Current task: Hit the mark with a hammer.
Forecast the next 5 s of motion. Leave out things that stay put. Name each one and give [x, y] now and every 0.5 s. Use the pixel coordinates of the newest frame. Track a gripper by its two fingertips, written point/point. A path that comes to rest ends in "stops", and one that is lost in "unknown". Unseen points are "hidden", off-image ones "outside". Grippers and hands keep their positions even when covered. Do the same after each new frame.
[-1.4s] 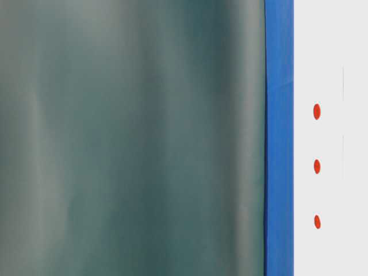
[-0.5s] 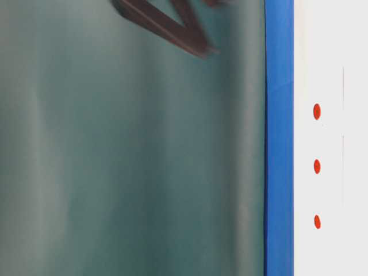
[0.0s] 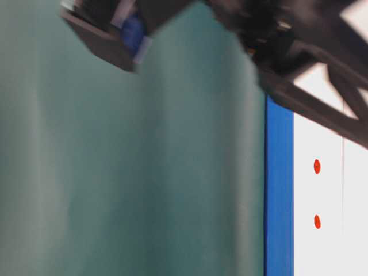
wooden mallet: hidden hidden hidden [365, 172] [261, 223] [214, 198] [178, 192] [143, 197] [122, 198] stops
right gripper: [367, 147]/[367, 144] [367, 163]/[367, 159] [367, 179]/[367, 174] [367, 195]/[367, 190] [277, 185]/[268, 183] [225, 170]/[218, 168] [190, 166]/[174, 164] [158, 175]/[133, 174] [138, 180]/[111, 181] stops

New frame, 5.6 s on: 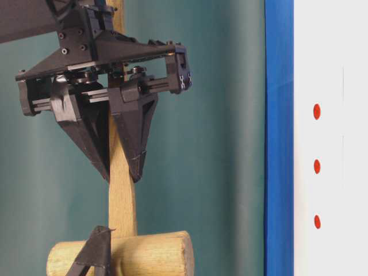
wooden mallet: [122, 198] [123, 200] [125, 201] [130, 201] [131, 204] [135, 207] [140, 206] [144, 204] [156, 192] [159, 183] [188, 173]
right gripper: [137, 181]/[110, 182] [139, 181]/[112, 183] [141, 182]/[114, 184] [158, 170]/[108, 174] [181, 150]/[150, 154] [175, 156]/[151, 156] [174, 156]/[158, 157] [174, 156]/[165, 158] [184, 134]/[177, 136] [187, 124]/[181, 126] [210, 123]/[205, 122]
left gripper: [103, 229]/[122, 235] [112, 229]/[128, 229] [120, 228]/[134, 224] [124, 229]/[131, 229] [127, 245]/[116, 241] [132, 249]/[118, 245] [131, 251]/[120, 241] [130, 253]/[121, 236] outside outside outside

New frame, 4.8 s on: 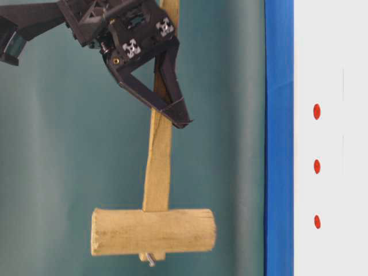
wooden mallet: [158, 175] [240, 169] [249, 167] [190, 139] [177, 119] [181, 103] [184, 85] [183, 80] [179, 99] [175, 119] [173, 140]
right gripper: [184, 125]/[179, 124] [256, 120]/[250, 119] [269, 118]/[263, 118] [216, 90]/[210, 91] [205, 67]/[199, 68] [210, 48]/[204, 49] [212, 27]/[206, 28] [210, 21]/[204, 22] [206, 38]/[200, 40] [203, 56]/[197, 58] [201, 78]/[195, 80]

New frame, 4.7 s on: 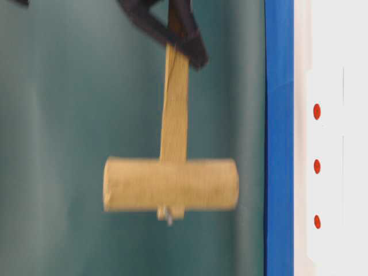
wooden mallet: [174, 128] [173, 150] [172, 172] [172, 190] [178, 194] [183, 197] [183, 199] [179, 200] [179, 201] [185, 197] [198, 184]
right gripper: [201, 63]/[195, 66] [201, 88]/[195, 90] [201, 113]/[195, 115] [201, 133]/[195, 134] [200, 136]/[195, 132] [199, 139]/[194, 131] [206, 141]/[195, 133] [218, 143]/[196, 138] [221, 145]/[200, 144] [219, 139]/[205, 142] [218, 120]/[206, 123]
left gripper: outside outside outside [183, 231]/[172, 236] [185, 229]/[177, 233] [187, 228]/[181, 229] [178, 227]/[188, 230] [163, 226]/[197, 233] [158, 226]/[201, 235] [159, 227]/[201, 236] outside

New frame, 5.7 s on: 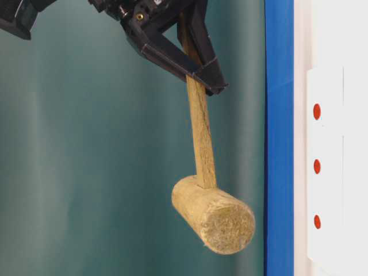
wooden mallet: [207, 162] [250, 192] [324, 201] hidden hidden hidden hidden hidden hidden hidden hidden
right gripper: [220, 90]/[209, 93] [263, 98]/[250, 103] [338, 120]/[329, 124] [367, 138]/[367, 139] [367, 145]/[367, 144] [367, 147]/[367, 145] [367, 147]/[367, 147] [367, 134]/[364, 137] [331, 126]/[307, 127] [269, 108]/[245, 109] [193, 46]/[183, 48]

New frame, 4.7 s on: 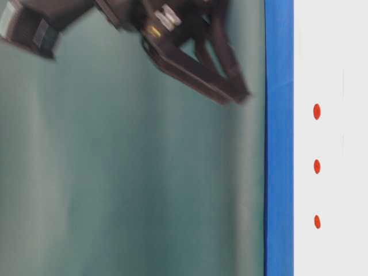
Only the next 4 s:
right gripper: [244, 98]/[226, 101] [161, 15]/[157, 15] outside outside outside outside outside outside outside

